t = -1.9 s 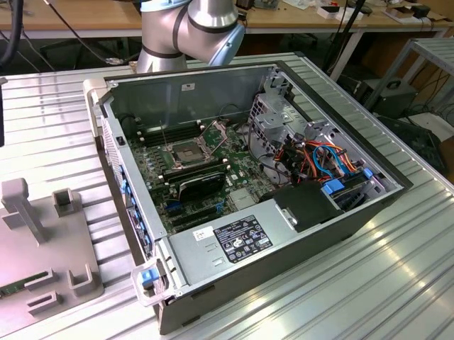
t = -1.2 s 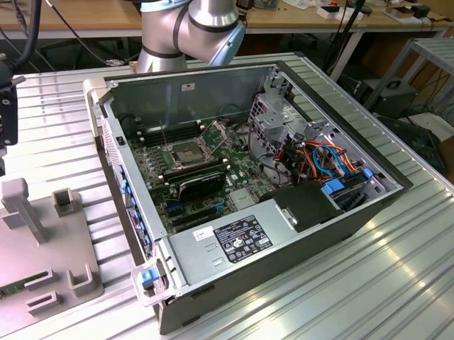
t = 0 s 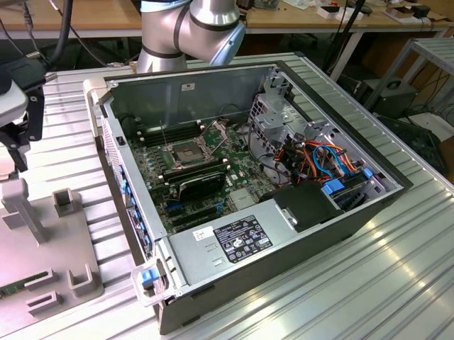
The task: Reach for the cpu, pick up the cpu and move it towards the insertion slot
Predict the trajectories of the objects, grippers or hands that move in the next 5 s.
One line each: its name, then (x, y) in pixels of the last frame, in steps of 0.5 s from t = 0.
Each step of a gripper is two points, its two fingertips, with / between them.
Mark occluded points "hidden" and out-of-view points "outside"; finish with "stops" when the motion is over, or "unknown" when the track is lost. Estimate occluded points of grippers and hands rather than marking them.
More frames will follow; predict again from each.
square silver CPU: (0, 165) (6, 162) (13, 160) (19, 157) (27, 151) (37, 148) (48, 147) (63, 144) (77, 142) (85, 140) (94, 137)
gripper: (18, 165)/outside (30, 163)/outside (40, 161)/outside (45, 158)/outside (50, 153)/(5, 162) (58, 149)/(14, 158) (70, 147)/(28, 155) (83, 145)/(42, 153) (96, 143)/(57, 150) (109, 140)/(70, 147) (116, 137)/(79, 144)

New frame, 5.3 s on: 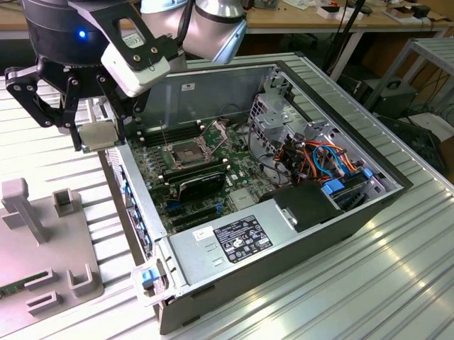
square silver CPU: (99, 136) (99, 136) (99, 136) (100, 136) (106, 134) (112, 132) (119, 130) (127, 126) (136, 122) (139, 121) (140, 120)
gripper: (116, 137)/(79, 144) (116, 137)/(79, 144) (116, 137)/(79, 144) (117, 136)/(80, 143) (123, 135)/(86, 142) (127, 134)/(91, 141) (136, 131)/(101, 137) (146, 126)/(112, 132) (152, 123)/(120, 128) stops

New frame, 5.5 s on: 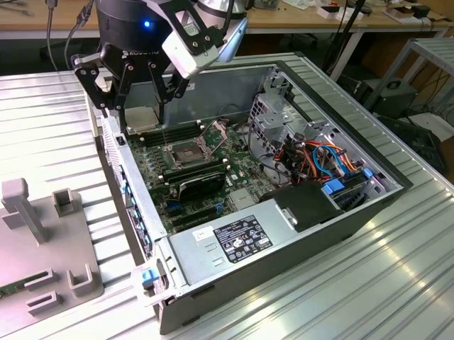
square silver CPU: (141, 120) (142, 119) (143, 118) (144, 118) (148, 115) (152, 111) (155, 108) (168, 101) (182, 94) (193, 88) (198, 84)
gripper: (155, 121)/(124, 126) (157, 120)/(126, 126) (157, 120)/(126, 126) (158, 119)/(127, 125) (160, 118)/(129, 123) (165, 114)/(134, 119) (167, 110)/(138, 114) (174, 104)/(146, 108) (189, 97)/(163, 100) (201, 91)/(177, 94) (206, 86)/(184, 89)

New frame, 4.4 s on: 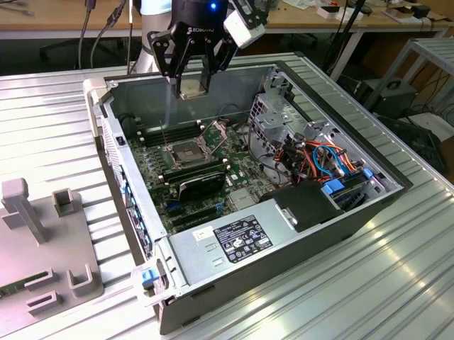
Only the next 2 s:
gripper: (199, 92)/(174, 96) (206, 86)/(183, 89) stops

